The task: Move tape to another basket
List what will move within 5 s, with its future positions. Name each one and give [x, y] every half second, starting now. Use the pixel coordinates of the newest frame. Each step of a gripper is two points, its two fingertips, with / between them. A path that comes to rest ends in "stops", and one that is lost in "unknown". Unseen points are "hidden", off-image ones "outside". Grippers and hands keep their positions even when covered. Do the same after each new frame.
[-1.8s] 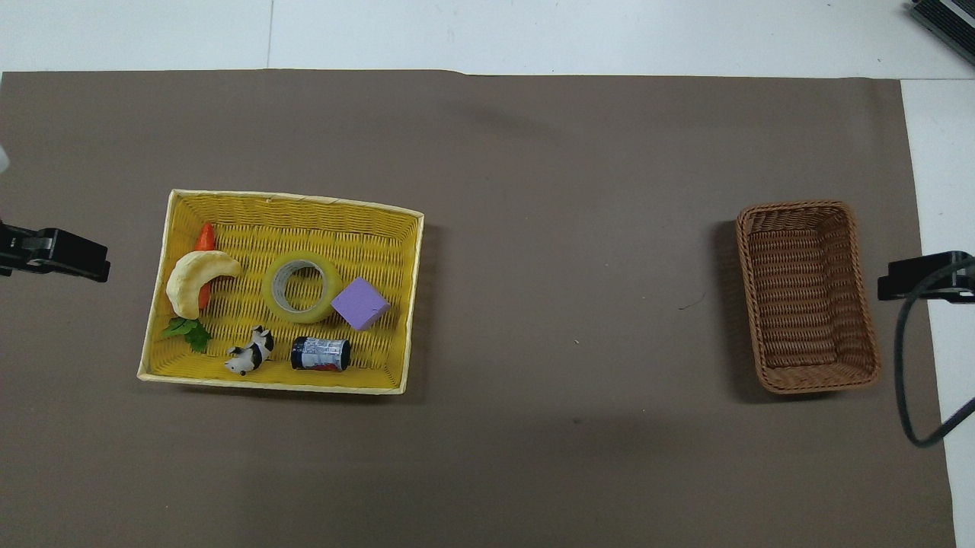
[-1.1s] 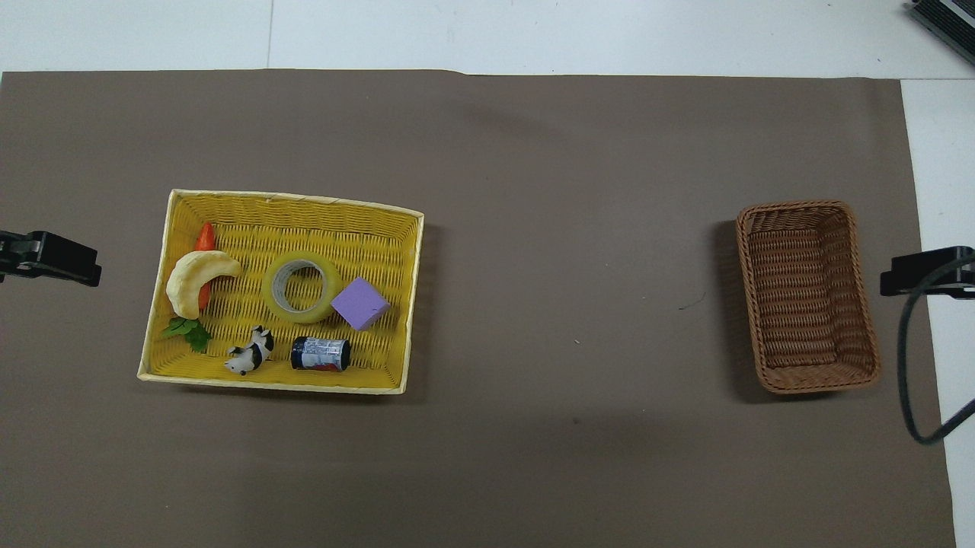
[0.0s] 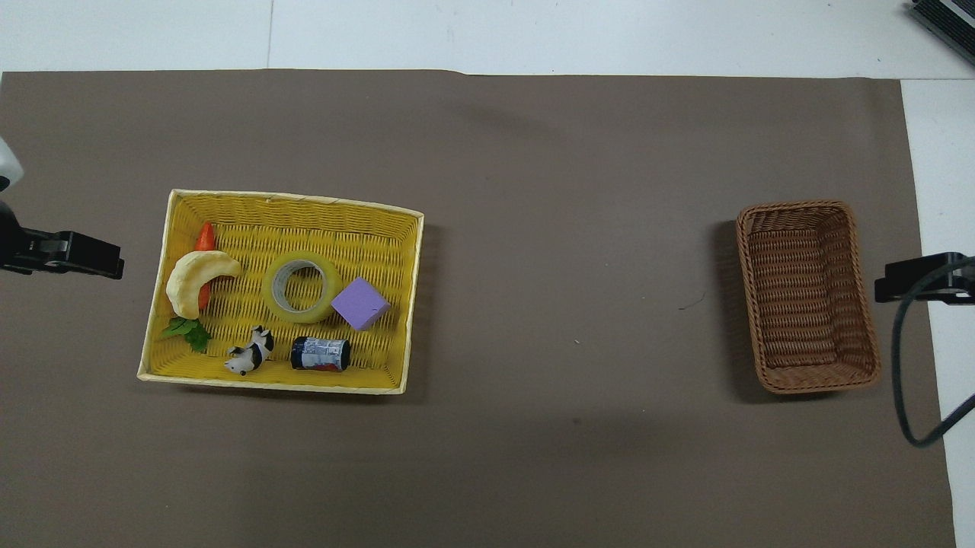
yellow tape roll: [302, 288] [302, 288] [302, 288] [302, 288] [302, 288] [307, 290] [305, 282] [277, 262] [303, 274] [424, 291] [539, 300]
robot's left gripper: [113, 267]/[28, 263] [127, 267]/[43, 261] [153, 276]/[76, 270] [213, 286]/[150, 278] [295, 284]/[242, 278] [307, 290]/[281, 287] [285, 281]/[271, 280] [256, 265]/[239, 265] [271, 276]/[253, 276] [391, 296]/[374, 300] [528, 305]/[509, 308]
robot's right gripper: outside/[883, 291] outside/[883, 291] outside/[883, 291] outside/[883, 291] outside/[883, 293] outside/[882, 295] outside/[881, 296] [973, 313]/[879, 303] [966, 301]/[873, 291] [853, 264]/[784, 250] [694, 251]/[638, 234]

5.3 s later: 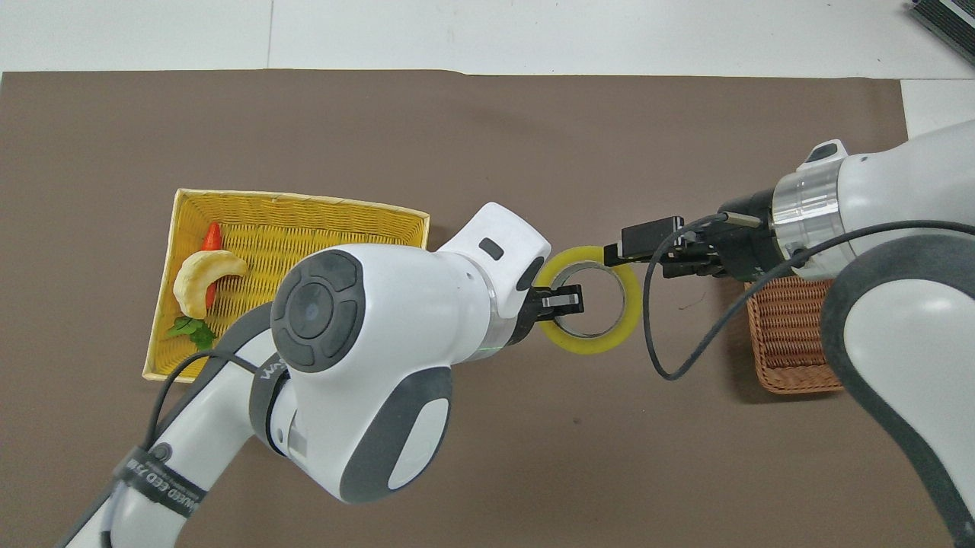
yellow tape roll: [588, 300] [617, 272] [642, 283] [667, 269] [689, 263] [846, 268] [842, 269] [804, 288] [800, 300] [815, 304] [814, 304]
robot's left gripper: [565, 300]/[546, 302] [594, 275]/[577, 279] [620, 287]/[602, 290] [651, 272]/[594, 290] [541, 259]/[471, 288] [372, 226]/[303, 239] [228, 226]/[158, 231] [216, 230]/[145, 237] [214, 230]/[143, 236] [213, 230]/[142, 236] [144, 224]/[68, 227]
robot's right gripper: [662, 268]/[608, 257] [684, 283]/[638, 275] [671, 283]/[640, 279] [668, 275]/[667, 275] [686, 272]/[686, 272] [851, 276]/[851, 276] [846, 277]/[846, 277] [805, 295]/[804, 295] [815, 306]/[792, 298] [875, 266]/[828, 260] [895, 231]/[829, 223]

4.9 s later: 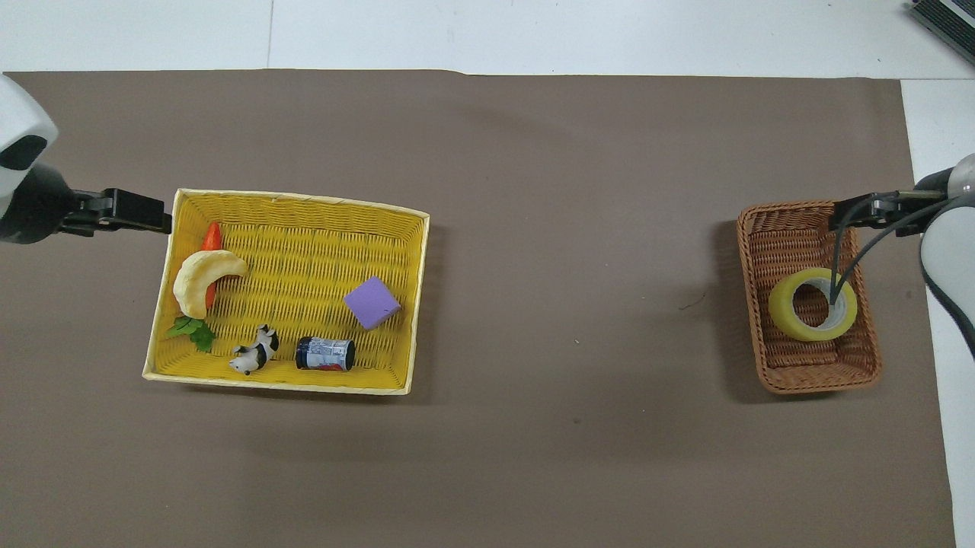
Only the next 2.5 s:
robot's left gripper: [160, 222]/[85, 225] [94, 267]/[10, 265] [71, 281]/outside [73, 284]/outside [80, 259]/outside [78, 261]/outside
robot's right gripper: [896, 229]/[832, 223] [882, 270]/[806, 254] [884, 278]/[799, 261] [958, 294]/[864, 281] [947, 311]/[855, 304] [948, 316]/[857, 311]

